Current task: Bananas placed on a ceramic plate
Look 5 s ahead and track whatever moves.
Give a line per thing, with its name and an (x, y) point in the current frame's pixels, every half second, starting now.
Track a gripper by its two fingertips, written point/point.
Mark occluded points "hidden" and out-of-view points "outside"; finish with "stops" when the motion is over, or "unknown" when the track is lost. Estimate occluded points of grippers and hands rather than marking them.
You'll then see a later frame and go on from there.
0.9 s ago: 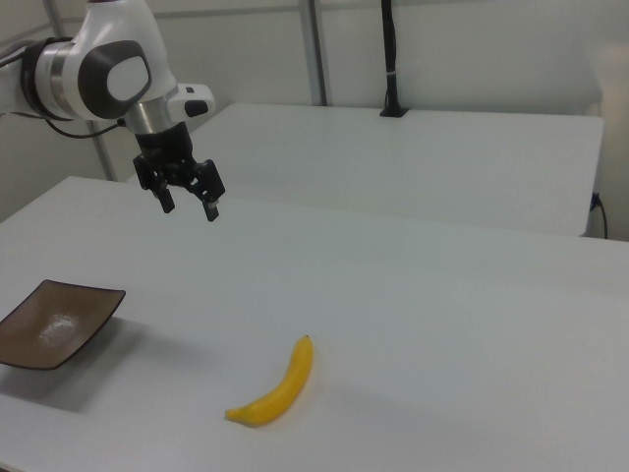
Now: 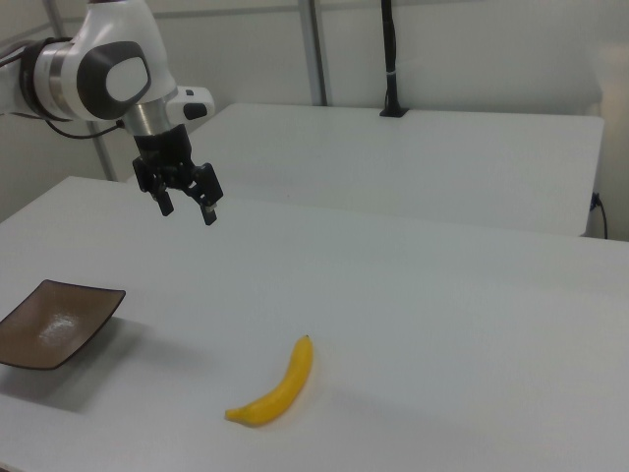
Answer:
yellow banana: (282, 391) (282, 391) (282, 391) (282, 391) (282, 391) (282, 391) (288, 389) (283, 380) (231, 343) (180, 312) (133, 316)
gripper: (210, 222)/(171, 213) (210, 227)/(171, 219) (229, 246)/(190, 237) (265, 283)/(222, 277) (301, 333)/(254, 325) (312, 384)/(267, 376) (306, 400)/(286, 397) (312, 380)/(297, 378) (275, 338)/(260, 337) (193, 310)/(179, 309) (111, 293)/(98, 293)

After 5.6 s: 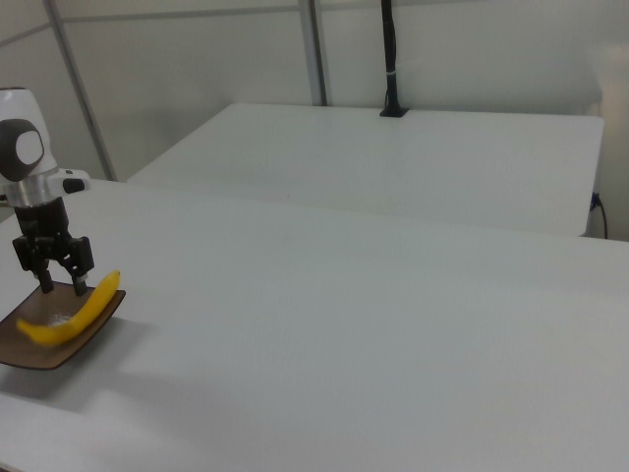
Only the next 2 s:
yellow banana: (75, 321) (69, 325) (64, 329) stops
gripper: (81, 292)/(51, 290) (108, 270)/(70, 269) (189, 235)/(148, 234) (221, 236)/(180, 226) (221, 236)/(179, 226)

